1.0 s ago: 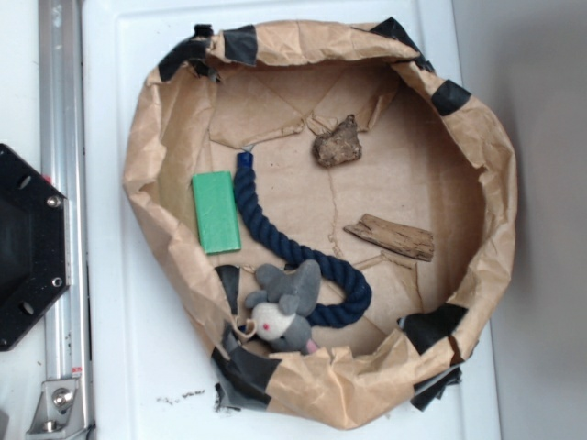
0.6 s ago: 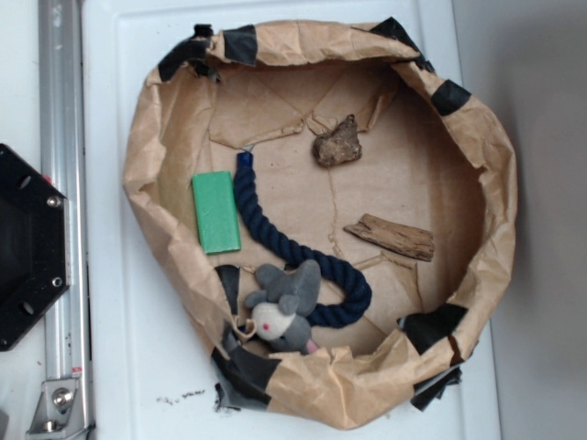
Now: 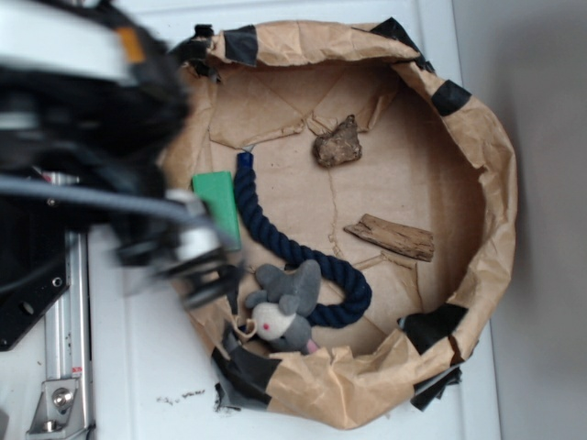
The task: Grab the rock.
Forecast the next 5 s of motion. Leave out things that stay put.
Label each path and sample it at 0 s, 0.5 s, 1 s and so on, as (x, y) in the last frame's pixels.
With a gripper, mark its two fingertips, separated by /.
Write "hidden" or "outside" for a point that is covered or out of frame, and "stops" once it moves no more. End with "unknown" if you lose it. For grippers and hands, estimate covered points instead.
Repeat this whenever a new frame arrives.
brown rock: (338, 144) (338, 144) (338, 144) hidden hidden hidden hidden (338, 144) (338, 144) (347, 159) (352, 168)
piece of wood: (393, 237) (393, 237) (393, 237) (391, 237) (382, 234) (378, 232) stops
robot's right gripper: (173, 114)/(211, 224) (252, 132)/(288, 231) (290, 136)/(328, 226) (411, 170)/(447, 243) (411, 167)/(444, 241) (412, 161)/(452, 240) (326, 138)/(364, 211) (315, 112)/(356, 181) (338, 128)/(369, 186) (343, 144)/(370, 194) (379, 176)/(400, 249)

